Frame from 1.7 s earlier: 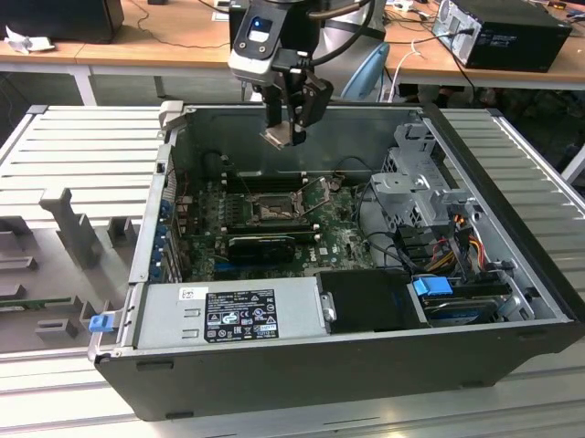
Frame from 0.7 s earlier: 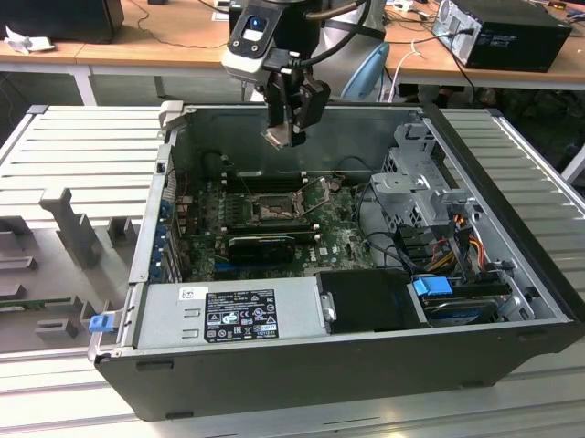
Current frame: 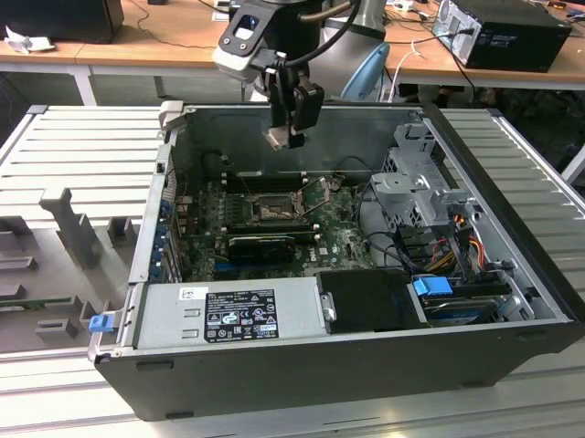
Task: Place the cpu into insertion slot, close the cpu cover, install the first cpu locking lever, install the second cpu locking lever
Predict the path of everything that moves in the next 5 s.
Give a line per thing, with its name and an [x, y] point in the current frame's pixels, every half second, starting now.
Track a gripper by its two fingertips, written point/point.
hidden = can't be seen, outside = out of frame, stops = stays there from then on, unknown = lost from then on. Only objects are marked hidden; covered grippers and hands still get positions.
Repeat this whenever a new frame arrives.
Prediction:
square silver CPU: [282, 138] [282, 142] [282, 144] [282, 145] [282, 145] [282, 146] [282, 147] [282, 148] [282, 152] [282, 157] [282, 164]
gripper: [294, 147]/[281, 129] [293, 151]/[280, 133] [292, 154]/[280, 136] [292, 155]/[281, 137] [292, 155]/[281, 137] [291, 156]/[282, 138] [291, 157]/[282, 139] [291, 158]/[282, 139] [290, 161]/[282, 142] [289, 168]/[283, 150] [288, 174]/[283, 155]

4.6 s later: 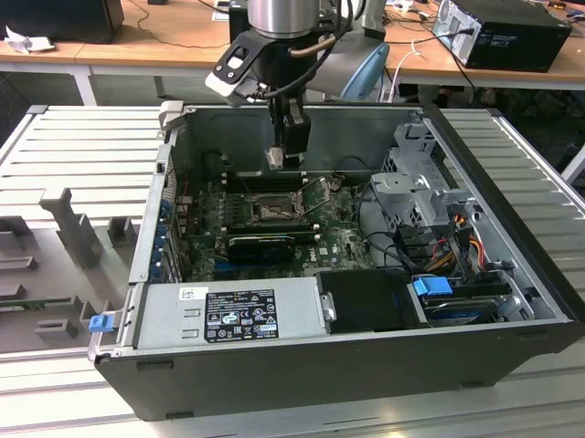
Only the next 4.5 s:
square silver CPU: [282, 158] [282, 165] [282, 172] [282, 179] [281, 183] [279, 187] [277, 189] [276, 194] [276, 197] [276, 199]
gripper: [289, 169]/[283, 150] [288, 175]/[283, 156] [287, 182]/[283, 163] [286, 190]/[283, 171] [285, 196]/[282, 177] [283, 196]/[280, 177] [281, 200]/[278, 181] [280, 205]/[277, 186] [279, 208]/[277, 189] [279, 209]/[276, 191]

